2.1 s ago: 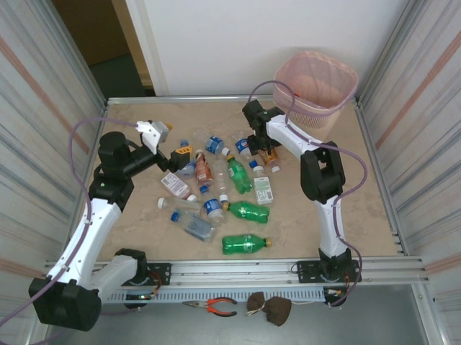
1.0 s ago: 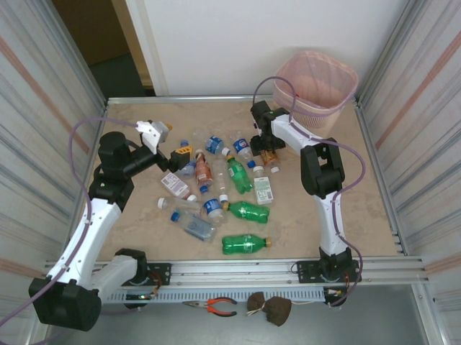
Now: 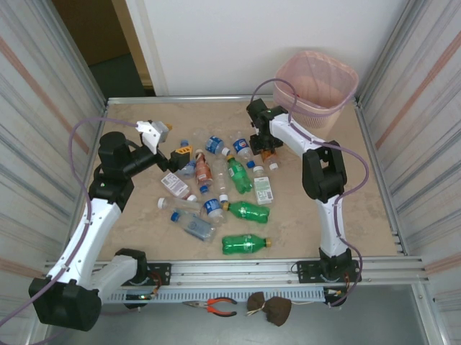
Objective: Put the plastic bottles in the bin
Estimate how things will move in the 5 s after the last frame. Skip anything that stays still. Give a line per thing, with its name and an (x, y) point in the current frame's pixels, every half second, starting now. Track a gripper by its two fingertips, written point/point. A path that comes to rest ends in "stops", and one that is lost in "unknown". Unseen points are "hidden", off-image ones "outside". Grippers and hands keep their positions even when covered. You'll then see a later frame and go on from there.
orange-label bottle with white cap: (267, 153) (265, 134) (280, 109) (311, 85) (325, 79) hidden hidden hidden hidden hidden hidden
robot's right gripper: (259, 151)/(272, 146) (257, 129)/(272, 124) (268, 97)/(286, 95) (306, 72)/(320, 78) (329, 62)/(341, 72) (316, 83)/(329, 89) (309, 103)/(323, 108) (311, 113)/(330, 116) (314, 100)/(335, 104) (315, 85)/(338, 90) (292, 90)/(317, 89)

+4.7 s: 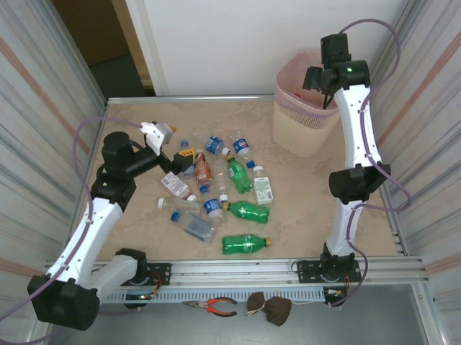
green bottle with yellow cap: (245, 244) (245, 244) (245, 244) (245, 244) (245, 244) (245, 244) (245, 243) (247, 232) (250, 185) (277, 123) (318, 80)
robot's left gripper: (177, 130)/(195, 151) (177, 131)/(196, 150) (177, 131)/(195, 150) (181, 134)/(199, 154) (178, 138)/(198, 160) (175, 138)/(196, 159) (176, 139)/(196, 159) (177, 139)/(197, 160) (179, 141)/(198, 161) stops
robot's right gripper: (312, 83)/(336, 88) (276, 111)/(300, 102) (257, 192)/(266, 169) (250, 242)/(247, 217) (244, 254)/(241, 229) (247, 256)/(245, 234) (246, 253)/(244, 236) (247, 244)/(247, 227) (245, 196)/(253, 181) (263, 128)/(276, 123) (310, 79)/(321, 88)

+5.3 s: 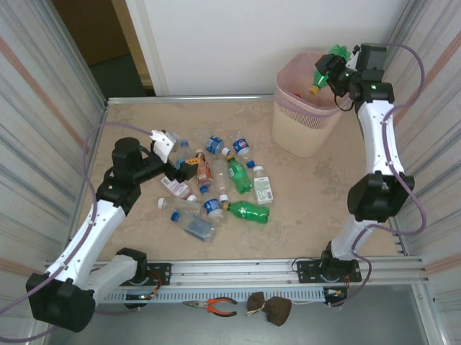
green bottle with yellow cap: (330, 68) (308, 77) (304, 89) hidden hidden hidden hidden hidden hidden hidden hidden
robot's left gripper: (181, 141)/(200, 160) (182, 141)/(200, 160) (181, 141)/(199, 160) (181, 140)/(199, 160) (180, 140)/(198, 160) (180, 140)/(198, 160) (180, 140)/(198, 160) (177, 138)/(196, 158) (170, 135)/(191, 153) (166, 134)/(188, 151) (164, 134)/(187, 150)
robot's right gripper: (318, 65)/(327, 77) (298, 74)/(305, 86) (290, 88)/(297, 100) (289, 103)/(300, 115) (291, 101)/(306, 115) (299, 77)/(315, 93) (300, 69)/(319, 81) (268, 99)/(290, 93) (236, 160)/(250, 140) (214, 218)/(222, 194) (202, 237)/(210, 215)

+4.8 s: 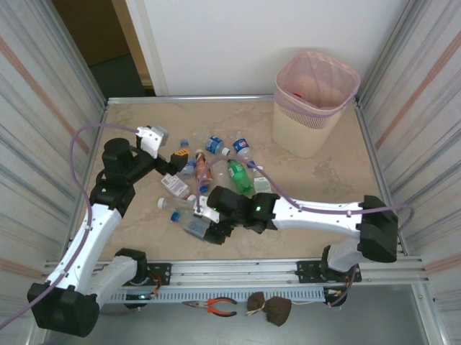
clear bottle with blue cap: (194, 226) (194, 226) (194, 226) (194, 226) (193, 225) (197, 217) (218, 190) (254, 143) (303, 95) (325, 76) (322, 81)
robot's right gripper: (206, 233)/(213, 210) (192, 233)/(201, 211) (189, 235)/(199, 214) (196, 239)/(205, 220) (198, 236)/(205, 222) (195, 236)/(203, 222) (212, 203)/(224, 197) (247, 155)/(260, 155) (297, 98)/(309, 102) (323, 79)/(332, 87) (305, 82)/(313, 89)

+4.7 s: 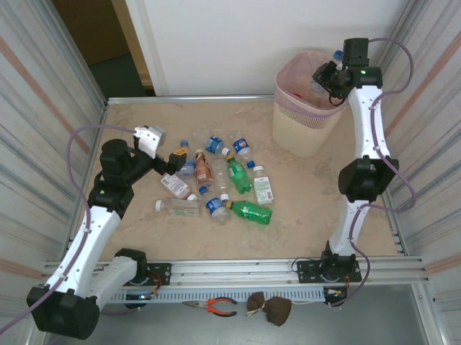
clear bottle with blue cap: (325, 74) (319, 86) hidden hidden hidden (310, 112) hidden (310, 112) stops
robot's left gripper: (162, 133)/(185, 149) (162, 133)/(185, 149) (162, 133)/(185, 149) (162, 133)/(185, 149) (162, 133)/(186, 149) (163, 133)/(186, 149) (160, 133)/(184, 149) (156, 132)/(180, 146) (134, 131)/(161, 139) (121, 132)/(148, 136) (121, 132)/(148, 137)
robot's right gripper: (318, 78)/(326, 85) (302, 87)/(310, 94) (299, 105)/(308, 112) (299, 108)/(315, 116) (303, 101)/(320, 110) (308, 82)/(327, 91) (282, 102)/(301, 100) (239, 153)/(250, 136) (205, 193)/(209, 174) (178, 212)/(180, 193) (177, 213)/(179, 199)

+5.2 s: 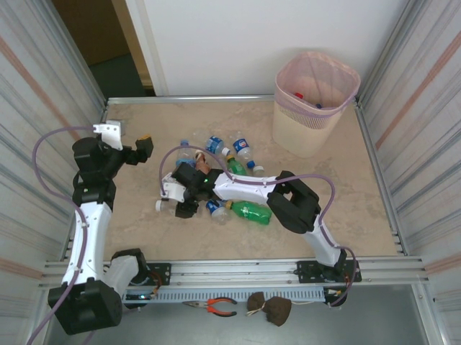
clear bottle with white cap: (179, 207) (179, 208) (180, 190) (227, 162) (265, 120) (309, 78) (316, 70) (310, 84) (309, 95) (309, 101) (309, 103)
robot's left gripper: (121, 133)/(148, 137) (123, 132)/(150, 137) (139, 128)/(162, 139) (171, 136)/(187, 157) (185, 142)/(197, 167) stops
robot's right gripper: (178, 212)/(180, 200) (178, 211)/(180, 202) (182, 193)/(184, 185) (225, 162)/(231, 157) (263, 116)/(271, 114) (307, 79)/(316, 76) (314, 74)/(322, 68) (308, 85)/(313, 77) (313, 95)/(317, 87) (309, 105)/(317, 92) (305, 99)/(318, 82)

